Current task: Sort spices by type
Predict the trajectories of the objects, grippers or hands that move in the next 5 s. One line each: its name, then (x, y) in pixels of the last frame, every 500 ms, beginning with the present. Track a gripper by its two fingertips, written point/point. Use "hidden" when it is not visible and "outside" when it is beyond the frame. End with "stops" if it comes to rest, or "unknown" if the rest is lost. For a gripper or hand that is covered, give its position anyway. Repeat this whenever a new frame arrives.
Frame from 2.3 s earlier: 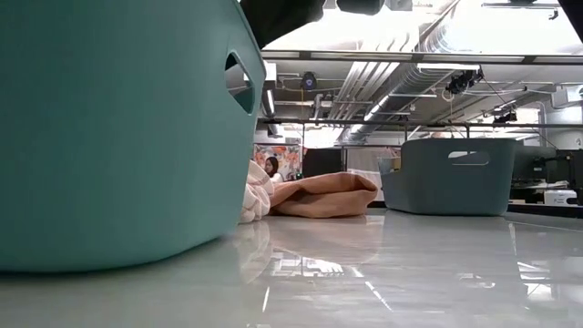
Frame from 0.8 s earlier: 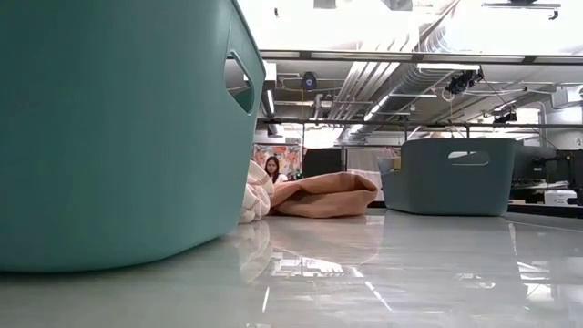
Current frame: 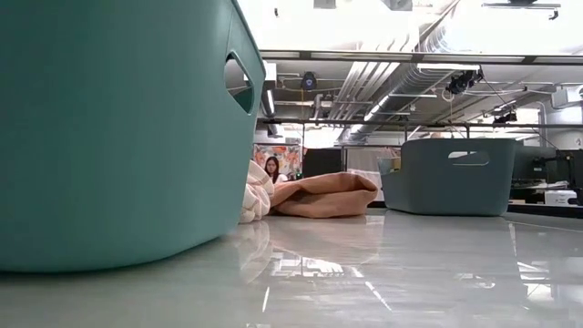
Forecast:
robot's left gripper: (224, 63)/(224, 63) (203, 86)/(203, 86) (169, 94)/(169, 94) (107, 98)/(107, 98) (83, 80)/(83, 80) (114, 66)/(114, 66) (77, 97)/(77, 97) outside (54, 28)/(54, 28) outside outside

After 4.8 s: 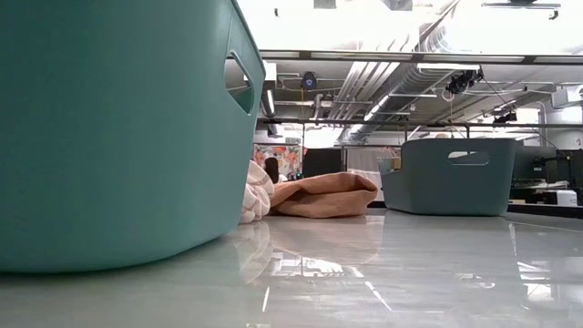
robot's left gripper: outside (162, 29)/(162, 29) (166, 50)/(166, 50) (159, 51)/(159, 51) (153, 69)/(153, 69) stops
robot's right gripper: outside (421, 37)/(421, 37) (419, 77)/(419, 77) (430, 139)/(430, 139) (451, 68)/(451, 68) (449, 96)/(449, 96) stops

